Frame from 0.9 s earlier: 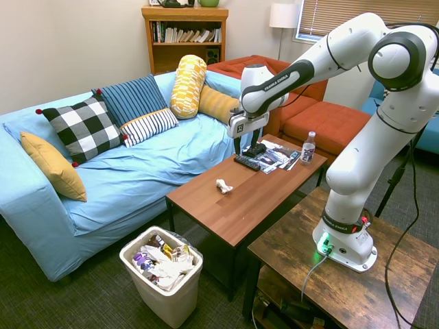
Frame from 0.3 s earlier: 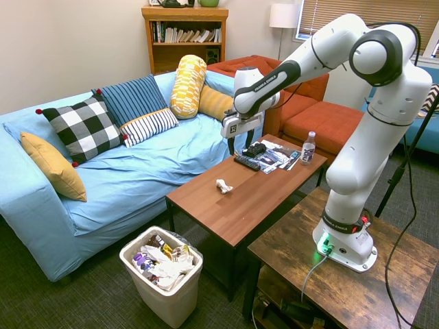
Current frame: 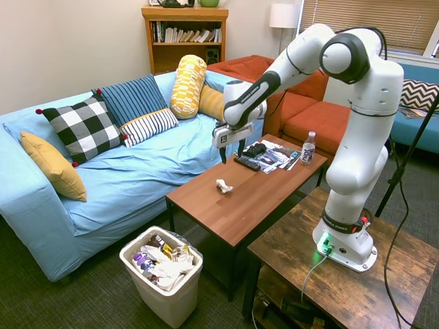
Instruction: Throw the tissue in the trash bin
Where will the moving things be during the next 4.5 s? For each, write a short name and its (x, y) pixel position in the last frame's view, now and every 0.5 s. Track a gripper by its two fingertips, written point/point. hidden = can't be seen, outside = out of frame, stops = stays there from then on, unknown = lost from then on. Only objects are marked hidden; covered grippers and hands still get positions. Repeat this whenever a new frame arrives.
crumpled white tissue: (224, 186) (224, 186) (224, 186) (224, 186) (224, 186) (225, 185) (219, 179) (192, 186) (174, 215) (172, 228)
robot gripper: (224, 164)/(239, 157) (219, 179)/(234, 171) (217, 188)/(233, 180) (217, 188)/(230, 182) (218, 188)/(227, 183) (221, 186)/(225, 183) (216, 179)/(218, 177) (188, 187)/(190, 185) (171, 217)/(174, 214) (169, 230)/(172, 227)

